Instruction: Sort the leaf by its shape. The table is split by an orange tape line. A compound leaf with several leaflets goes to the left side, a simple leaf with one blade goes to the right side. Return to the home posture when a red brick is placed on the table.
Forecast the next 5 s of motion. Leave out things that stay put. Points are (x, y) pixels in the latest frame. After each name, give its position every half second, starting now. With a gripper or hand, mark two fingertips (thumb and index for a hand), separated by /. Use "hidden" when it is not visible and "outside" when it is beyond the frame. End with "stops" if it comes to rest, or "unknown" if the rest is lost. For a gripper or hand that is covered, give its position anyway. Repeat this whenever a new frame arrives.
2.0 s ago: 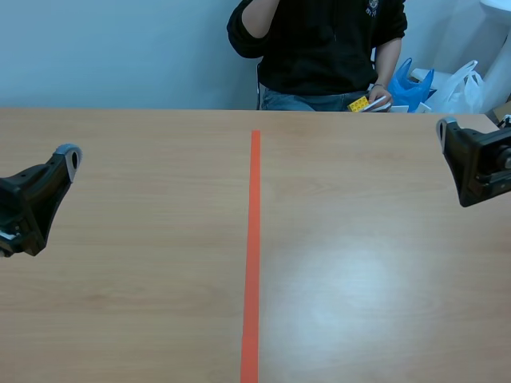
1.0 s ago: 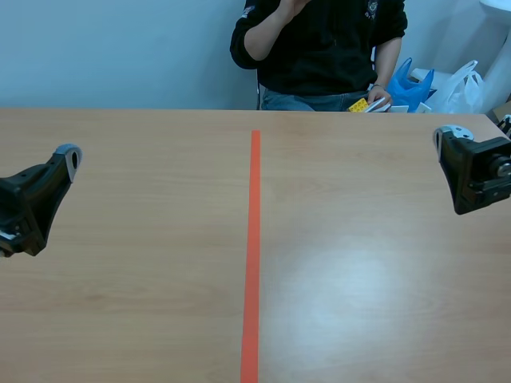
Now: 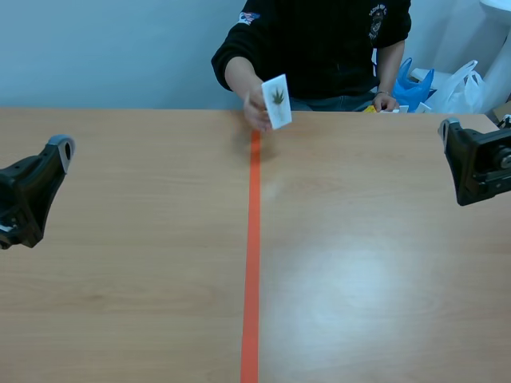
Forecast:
white card with maple leaf: (276, 101) (263, 164) (250, 226) (245, 251) stops
white card with ginkgo leaf: (376, 112) hidden hidden hidden (375, 112) (375, 112) (374, 113) (374, 113) (374, 113) (374, 113) (368, 91)
fern-like leaf card on red brick: (387, 113) hidden hidden hidden (386, 113) hidden hidden (388, 114) (388, 114) (388, 114) (383, 92)
hand on the left: (264, 105)/(271, 97) (262, 165)/(255, 163) (260, 225)/(239, 228) (272, 201)/(244, 209) (292, 122)/(261, 134) (252, 63)/(248, 78) (196, 9)/(227, 27) (314, 85)/(308, 95) (313, 89)/(307, 98) (313, 90)/(307, 98) (317, 81)/(312, 90)
hand on the right: (377, 109)/(387, 111) (376, 110)/(387, 112) (376, 111)/(387, 113) (376, 110)/(387, 112) (376, 109)/(387, 111) (375, 110)/(387, 112) (374, 111)/(386, 113) (375, 110)/(387, 112) (375, 110)/(387, 112) (375, 110)/(387, 112) (373, 87)/(380, 95)
robot's left gripper: outside/(58, 138) outside/(44, 131) outside/(44, 131) outside/(44, 131) outside/(44, 131) outside/(45, 131) (25, 134)/(90, 176) (92, 189)/(138, 229) (153, 209)/(184, 255) (204, 214)/(226, 260) (237, 223)/(257, 268)
robot's right gripper: (453, 121)/outside (459, 112)/outside (459, 112)/outside (459, 112)/outside (458, 113)/outside (458, 113)/outside (459, 112)/outside (454, 115)/outside stops

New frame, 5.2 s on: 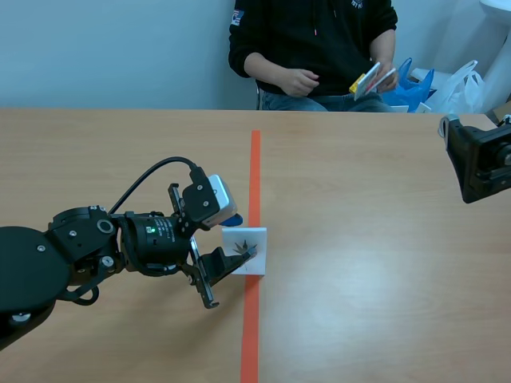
white card with maple leaf: (245, 251) (244, 247) (241, 242) (241, 237) (192, 207) (110, 183) (39, 194) (8, 218) (4, 229) stops
white card with ginkgo leaf: (365, 81) (336, 53) (332, 48) (325, 34) (323, 26) (322, 32) stops
fern-like leaf card on red brick: (380, 81) (348, 49) (351, 50) (355, 50) (354, 50) (351, 54) stops
hand on the left: (319, 77)/(315, 85) (331, 50)/(333, 64) (325, 47)/(332, 61) (314, 36)/(329, 45) (307, 30)/(327, 34) (309, 32)/(328, 40) stops
hand on the right: (372, 75)/(377, 87) (347, 39)/(348, 55) (345, 39)/(350, 55) (351, 37)/(355, 55) (350, 37)/(353, 55) (348, 40)/(350, 58) (347, 40)/(347, 59) (346, 40)/(346, 60) (345, 42)/(346, 59) (344, 45)/(346, 59) (344, 48)/(345, 60)
robot's left gripper: (241, 225)/(252, 249) (244, 228)/(251, 241) (248, 232)/(249, 235) (247, 230)/(249, 233) (201, 188)/(203, 190) (104, 172)/(106, 174) (40, 183)/(42, 185) outside/(1, 202) outside/(8, 218) outside/(23, 209) outside/(44, 169)

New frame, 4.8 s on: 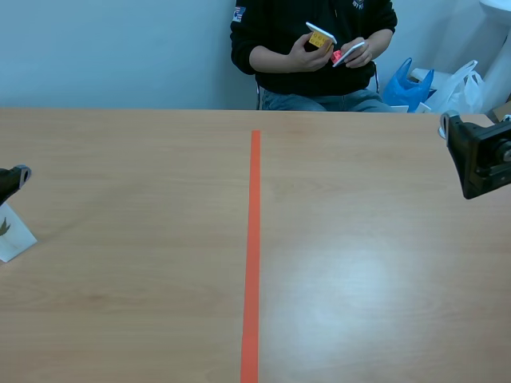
white card with ginkgo leaf: (321, 35) (323, 35) (307, 36) (280, 84) (251, 211) (250, 247) stops
fern-like leaf card on red brick: (347, 54) (349, 55) (389, 99) (385, 114) (386, 116) hidden (386, 116) stops
hand on the left: (311, 34)/(331, 41) (310, 36)/(329, 41) (298, 36)/(316, 44) (266, 92)/(270, 86) (268, 210)/(232, 215) (270, 242)/(232, 247) (314, 156)/(254, 169) (323, 90)/(323, 101) (326, 100)/(319, 109) stops
hand on the right: (343, 48)/(345, 60) (346, 47)/(346, 61) (381, 88)/(388, 100) (378, 107)/(390, 110) stops
robot's left gripper: outside/(24, 170) outside/(39, 139) outside/(53, 146) (35, 138)/(115, 170) (31, 120)/(119, 149) (30, 120)/(118, 149) (31, 120)/(118, 148) (79, 158)/(139, 198) (147, 201)/(184, 249) (206, 206)/(235, 254) (229, 218)/(255, 266)
robot's right gripper: (452, 114)/outside (458, 111)/outside (465, 103)/outside (464, 102)/outside (458, 104)/outside stops

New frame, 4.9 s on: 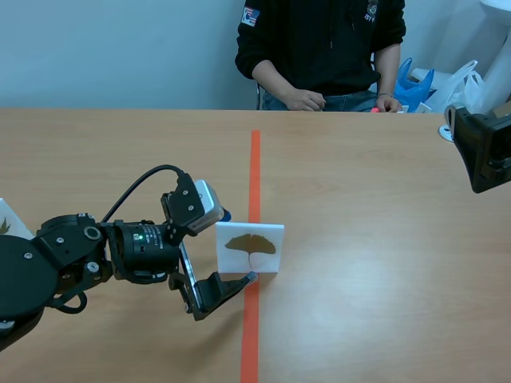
white card with ginkgo leaf: (250, 247) (250, 247) (247, 243) (248, 233) (207, 211) (137, 180) (67, 211) (65, 227) stops
fern-like leaf card on red brick: (384, 114) (384, 114) (384, 114) (384, 114) (374, 95) (359, 64) (351, 61) (347, 65) (347, 66) stops
hand on the left: (325, 101)/(319, 109) (325, 101)/(319, 109) (325, 101)/(319, 109) (326, 102)/(319, 109) (332, 86)/(330, 98) (342, 59)/(348, 80) (342, 65)/(347, 73) (339, 69)/(346, 79) (340, 70)/(345, 80) (340, 71)/(343, 79) (341, 71)/(340, 79)
hand on the right: (381, 108)/(392, 110) (381, 108)/(392, 110) (381, 108)/(392, 110) (381, 108)/(392, 110) (373, 89)/(378, 89) (361, 58)/(354, 53) (358, 56)/(352, 50) (351, 61)/(345, 55) (352, 61)/(346, 56) (353, 61)/(348, 59) (354, 62)/(350, 61)
robot's left gripper: (229, 222)/(253, 271) (235, 225)/(253, 259) (241, 237)/(247, 248) (244, 243)/(245, 244) (234, 225)/(235, 226) (142, 185)/(143, 185) (69, 213)/(70, 214) (54, 215)/(73, 227) (39, 206)/(83, 231) (24, 158)/(74, 190) outside/(58, 145)

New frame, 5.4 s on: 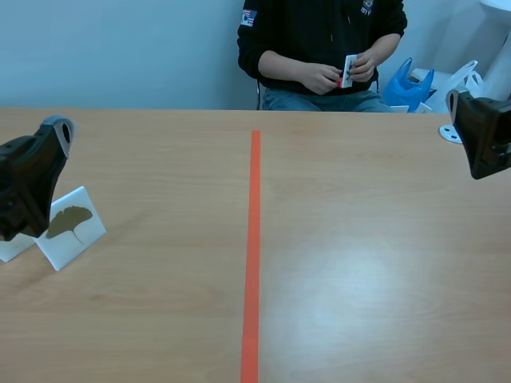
fern-like leaf card on red brick: (348, 71) (338, 77) (290, 150) (252, 211) (252, 218) (251, 226) (251, 231) stops
hand on the left: (342, 72)/(339, 79) (333, 80)/(330, 90) (291, 150)/(279, 159) (265, 194)/(243, 203) (277, 165)/(252, 175) (290, 136)/(261, 147) (301, 115)/(277, 126) (332, 108)/(321, 117) (379, 103)/(378, 112) (393, 105)/(397, 113) (392, 109)/(386, 117)
hand on the right: (354, 62)/(351, 64) (347, 71)/(342, 68) (365, 94)/(368, 94) (381, 110)/(391, 114) (382, 110)/(394, 114) (382, 109)/(396, 114) (384, 106)/(397, 112) (396, 105)/(406, 110) (411, 110)/(420, 113) outside outside
robot's left gripper: outside/(59, 120) outside/(92, 116) (1, 82)/(97, 108) (13, 83)/(106, 111) (13, 82)/(106, 111) (13, 82)/(106, 111) (13, 82)/(106, 111) (13, 82)/(106, 111) (6, 80)/(101, 110) outside/(86, 105) outside/(86, 105)
robot's right gripper: (458, 91)/outside (458, 92)/outside (435, 116)/outside (412, 133)/(496, 103) (412, 133)/(496, 103) (403, 151)/(483, 115) (375, 187)/(428, 146) (310, 220)/(350, 177) (261, 242)/(295, 196) (238, 248)/(272, 201) (226, 249)/(259, 212)

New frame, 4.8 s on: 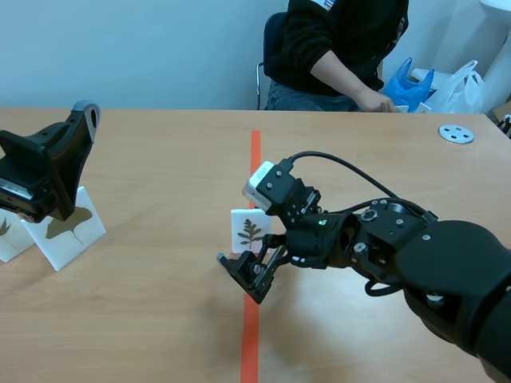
fern-like leaf card on red brick: (251, 231) (251, 231) (245, 231) (280, 199) (338, 207) (395, 215) (442, 221) stops
narrow leaf card on yellow brick: hidden hidden (441, 108) hidden hidden hidden (465, 28) (416, 36) (367, 45) (342, 56) (334, 64)
hand on the left: (394, 109)/(390, 117) (387, 109)/(382, 117) (390, 109)/(384, 117) (390, 109)/(384, 117) (390, 107)/(384, 117) (390, 106)/(384, 116) (387, 102)/(381, 112) (369, 83)/(368, 92) (352, 65)/(355, 73) (337, 64)/(341, 73) (330, 72)/(332, 82)
hand on the right: outside outside (431, 109)/(438, 113) outside outside outside (457, 36)/(453, 31) (414, 47)/(408, 48) (372, 58)/(364, 66) (354, 68)/(351, 85) (359, 87)/(370, 108)
robot's left gripper: outside/(86, 105) outside/(86, 105) outside/(86, 105) outside/(86, 105) outside/(86, 106) outside/(87, 107) outside/(87, 107) outside/(87, 108) outside/(88, 116) stops
robot's right gripper: (221, 254)/(258, 210) (234, 244)/(262, 215) (253, 237)/(256, 234) (288, 206)/(291, 204) (445, 189)/(449, 189) (481, 204)/(489, 204) (467, 208)/(484, 207) (469, 190)/outside outside outside outside

